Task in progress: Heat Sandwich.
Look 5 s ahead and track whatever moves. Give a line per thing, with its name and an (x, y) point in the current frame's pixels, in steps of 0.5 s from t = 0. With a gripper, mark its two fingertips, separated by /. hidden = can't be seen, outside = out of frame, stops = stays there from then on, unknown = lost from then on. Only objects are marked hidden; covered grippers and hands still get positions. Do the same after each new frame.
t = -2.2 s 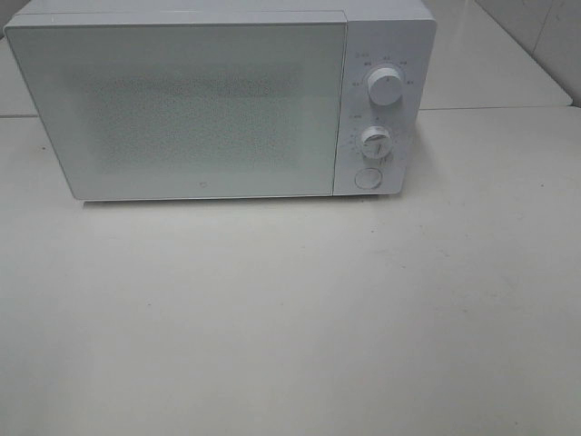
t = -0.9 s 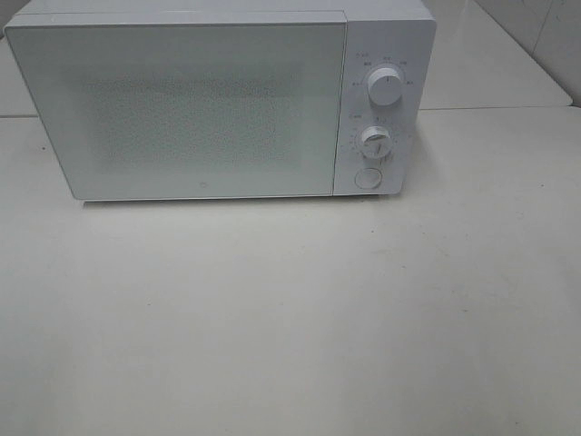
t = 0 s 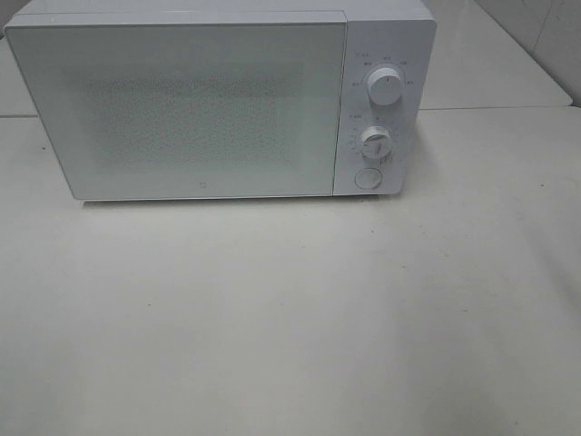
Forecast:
black robot gripper: outside (539, 105)/(546, 100) (490, 125)/(498, 120) (415, 166)/(423, 161) (380, 192)/(389, 189) (382, 197)/(389, 196) (395, 196)/(399, 198) (408, 195)/(409, 201) (399, 204)/(400, 212) (382, 205)/(383, 212) (369, 186)/(369, 192)

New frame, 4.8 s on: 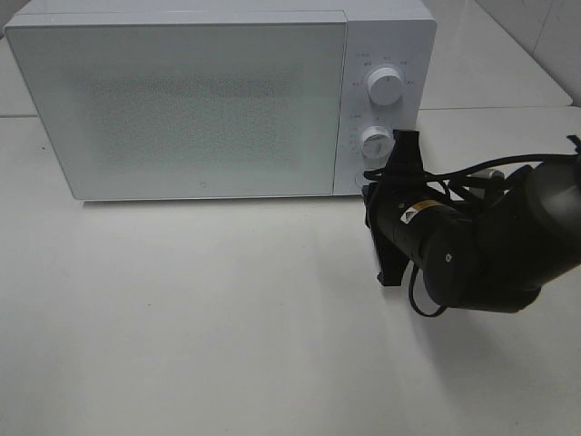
white microwave door: (188, 111) (188, 111) (188, 111) (188, 111) (180, 130) (142, 175) (89, 206) (83, 209) stops
black robot gripper: (369, 188)/(369, 194) (369, 181)/(369, 188) (368, 176)/(369, 182) (366, 175)/(367, 181) (364, 174)/(365, 181) (363, 174)/(364, 181) (363, 174)/(364, 181) (364, 175)/(365, 181) (362, 191)/(364, 197) (360, 210)/(363, 215) (351, 231)/(356, 235)

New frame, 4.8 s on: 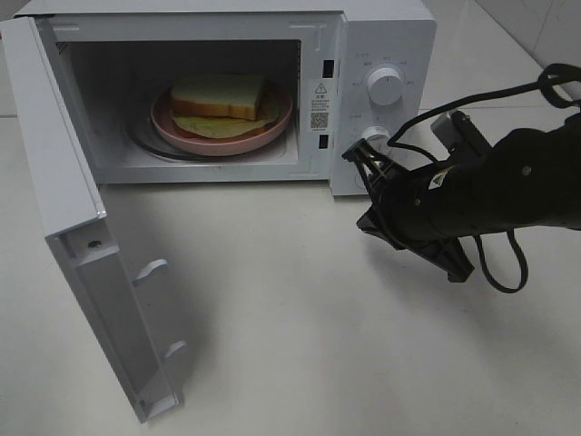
black robot gripper: (359, 222)/(362, 226) (343, 243)/(349, 247) (352, 251)/(357, 258) (379, 258)/(386, 266) (383, 282)/(389, 288) (366, 243)/(370, 249) (322, 189)/(326, 196) (288, 169)/(290, 183) (262, 152)/(264, 177) (245, 141)/(247, 171) (240, 137)/(242, 167)

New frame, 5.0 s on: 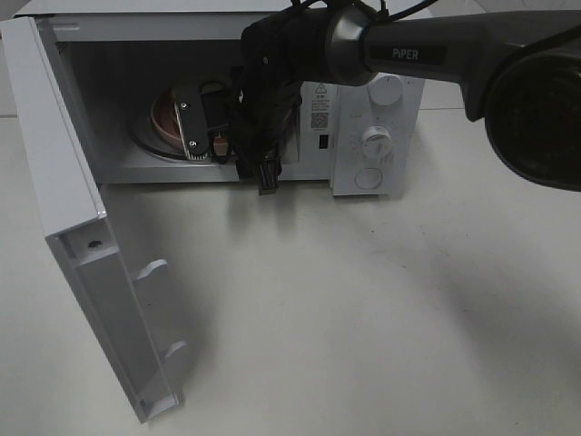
pink plate: (221, 119) (223, 112) (223, 113) (221, 121) (213, 117) (211, 129) (230, 144) (279, 164) (328, 188) (382, 207) (453, 202)
sandwich: (221, 105) (223, 100) (223, 101) (221, 107) (214, 102) (212, 114) (232, 131) (280, 151) (327, 174) (384, 190) (456, 183)
black robot gripper: (240, 137)/(242, 167) (239, 141)/(241, 151) (239, 142)/(241, 151) (243, 147)/(245, 156) (246, 144)/(249, 153) (252, 154)/(255, 163) (282, 169)/(285, 178) (343, 186)/(347, 196) (408, 210)/(411, 220) (475, 229)/(478, 240) (541, 225)/(543, 236)

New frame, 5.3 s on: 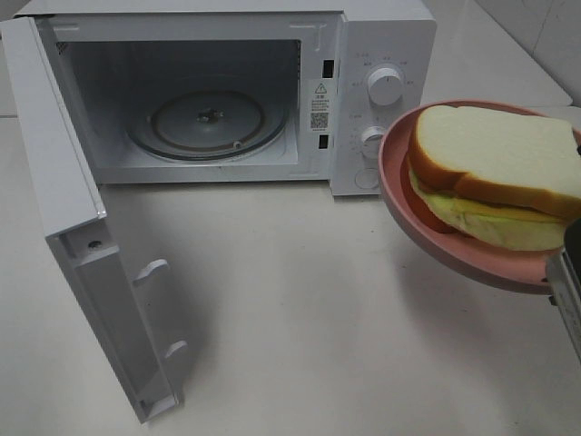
pink plate: (497, 196) (552, 195) hidden hidden hidden hidden hidden hidden hidden hidden (579, 318)
sandwich: (501, 176) (553, 175) hidden hidden hidden hidden hidden hidden hidden hidden hidden
black robot gripper: (579, 220)/(579, 231) outside outside outside (579, 259)/(579, 268) (579, 256)/(579, 265) (579, 264)/(579, 273) (578, 289)/(574, 298) (575, 313)/(569, 323) (574, 327)/(563, 339) (576, 310)/(541, 334)

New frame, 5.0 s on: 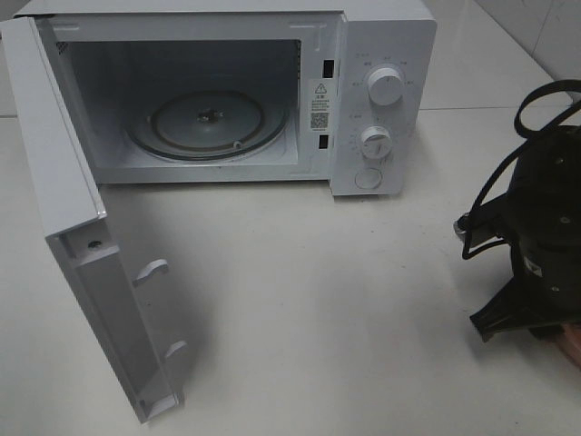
pink plate: (579, 318) (574, 309) (568, 305) stops
black robot gripper: (576, 310)/(541, 334) (558, 291)/(523, 323) (539, 279)/(507, 308) outside outside outside outside outside outside outside outside

